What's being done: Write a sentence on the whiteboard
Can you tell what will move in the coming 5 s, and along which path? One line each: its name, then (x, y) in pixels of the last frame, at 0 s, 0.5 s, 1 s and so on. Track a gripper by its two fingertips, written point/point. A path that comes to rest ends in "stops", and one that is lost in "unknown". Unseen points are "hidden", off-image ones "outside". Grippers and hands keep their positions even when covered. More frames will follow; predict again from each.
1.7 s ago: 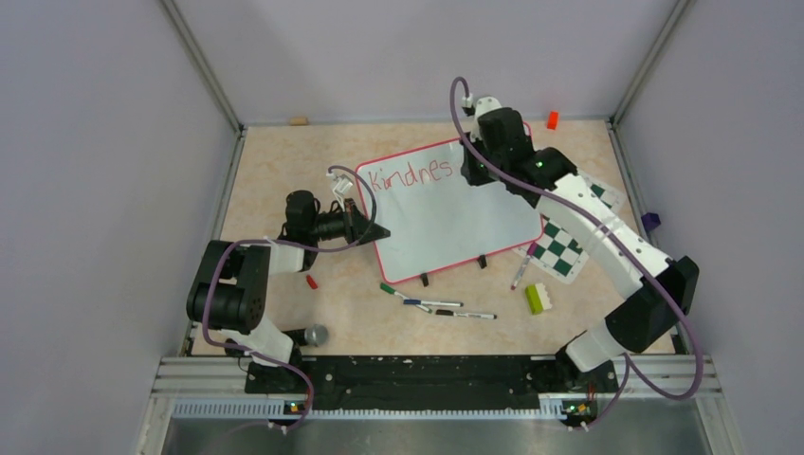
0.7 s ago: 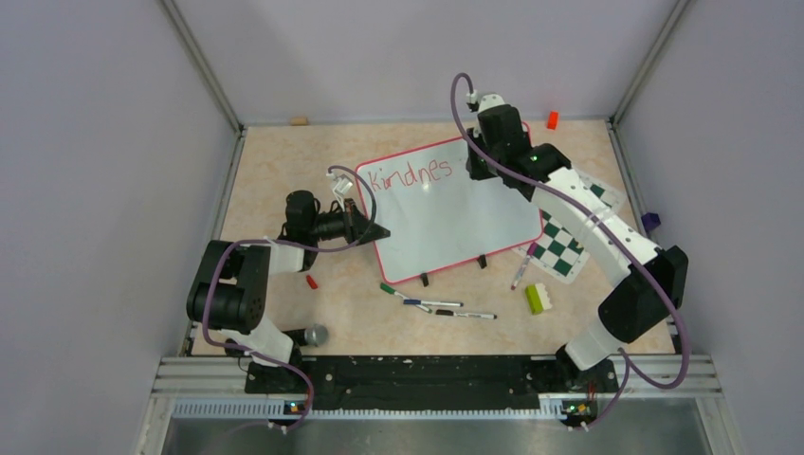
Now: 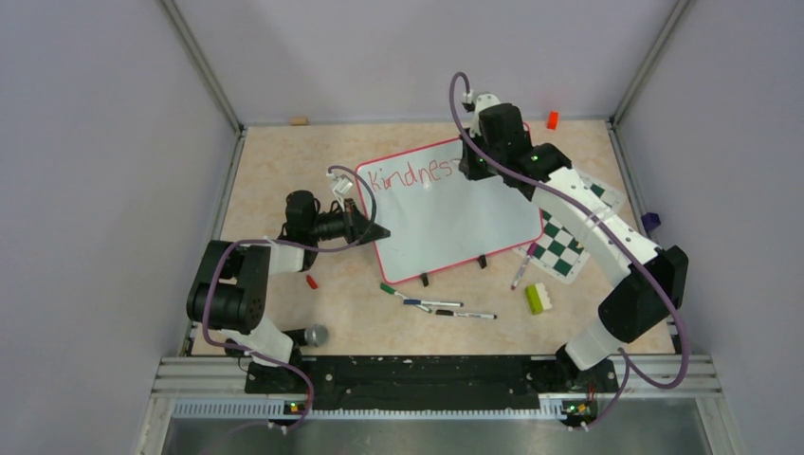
red marker: (462, 166) (467, 168) (471, 173) (466, 173) (471, 185) hidden hidden hidden hidden hidden hidden
robot's right gripper: (463, 166)/(465, 165) (470, 168)/(472, 167) (472, 175)/(474, 175) (469, 172)/(471, 171) (469, 187)/(471, 187) (427, 213)/(429, 212) (420, 213)/(422, 212) (417, 209)/(419, 209) (412, 215)/(414, 214) (419, 220)/(421, 219) (420, 210)/(422, 210)

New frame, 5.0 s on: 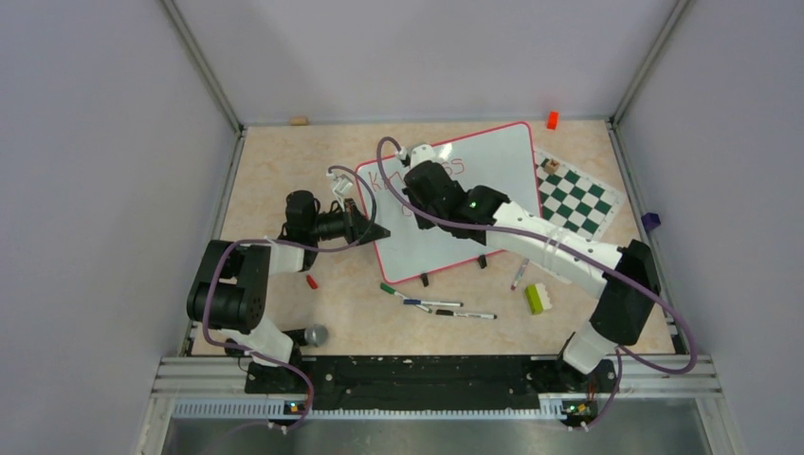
robot's right gripper: (420, 211)/(422, 210) (420, 196)/(422, 195) (420, 198)/(422, 197) (425, 216)/(427, 215) (425, 215)/(427, 214) (427, 200)/(429, 199) (429, 202)/(430, 201) (433, 212)/(435, 211) (443, 200)/(445, 199) (440, 198)/(442, 197) (435, 197)/(437, 196)

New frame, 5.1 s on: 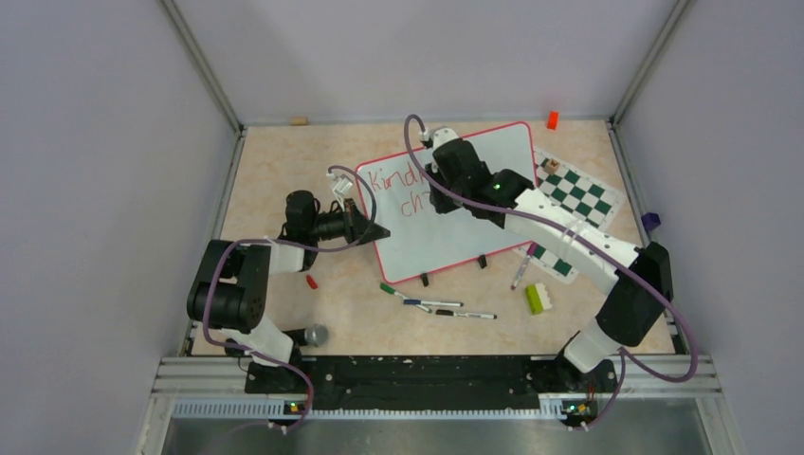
robot's right gripper: (434, 198)/(436, 197) (439, 207)/(440, 206) (440, 196)/(442, 195) (443, 203)/(445, 202) (445, 201)/(447, 201) (450, 195)/(452, 194) (446, 193)/(448, 192) (449, 204)/(451, 203) (449, 204)/(451, 204) (446, 196)/(448, 195) (450, 193)/(452, 193)

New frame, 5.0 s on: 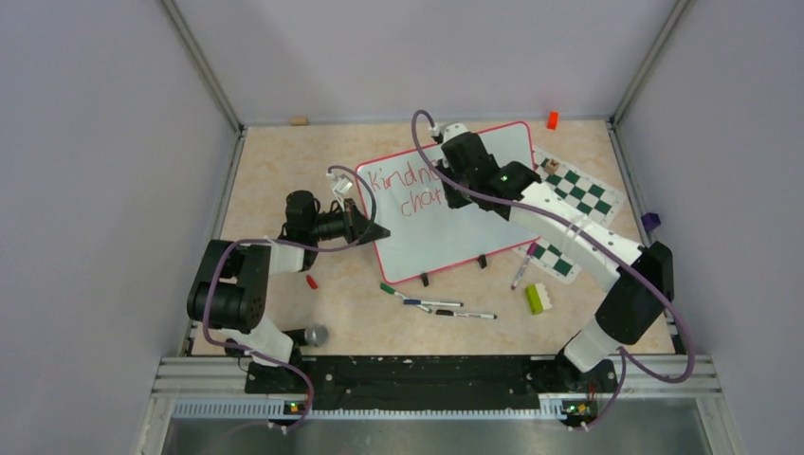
robot's right gripper: (450, 193)/(452, 193) (455, 202)/(457, 201) (459, 198)/(461, 197) (460, 188)/(462, 187) (460, 188)/(462, 188) (455, 193)/(457, 192) (461, 196)/(463, 195) (461, 190)/(463, 189) (462, 192)/(464, 192) (462, 208)/(464, 207) (457, 207)/(459, 206)

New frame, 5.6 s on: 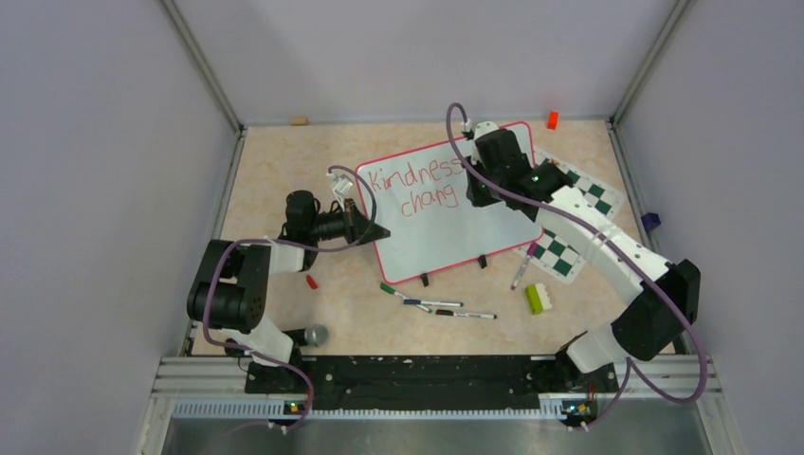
robot's right gripper: (471, 193)/(473, 192) (470, 190)/(472, 189) (475, 187)/(477, 187) (475, 180)/(477, 180) (470, 187)/(472, 186) (477, 193)/(479, 193) (486, 187)/(488, 186) (486, 176)/(489, 176) (484, 178)/(486, 178) (480, 182)/(482, 182) (489, 189)/(491, 188)

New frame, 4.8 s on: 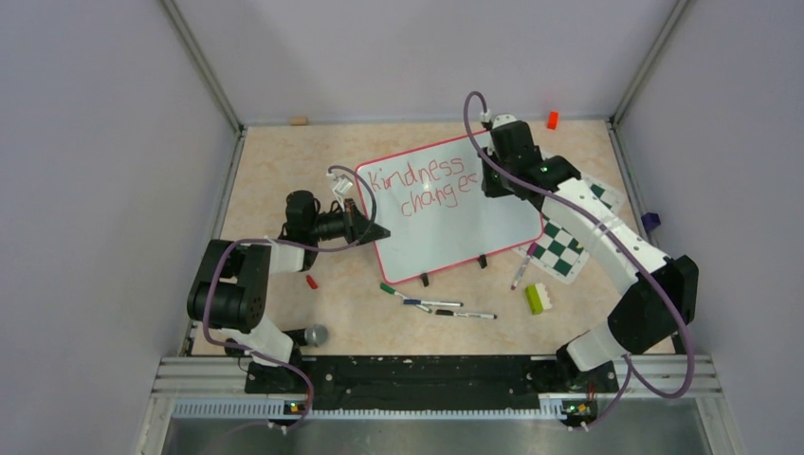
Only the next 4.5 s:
robot's right gripper: (487, 185)/(489, 185) (487, 192)/(489, 192) (483, 197)/(484, 197) (461, 233)/(463, 232) (448, 228)/(449, 228) (444, 228)/(446, 228) (446, 235)/(448, 235) (448, 242)/(450, 241) (446, 228)/(448, 228) (449, 227)/(451, 226)

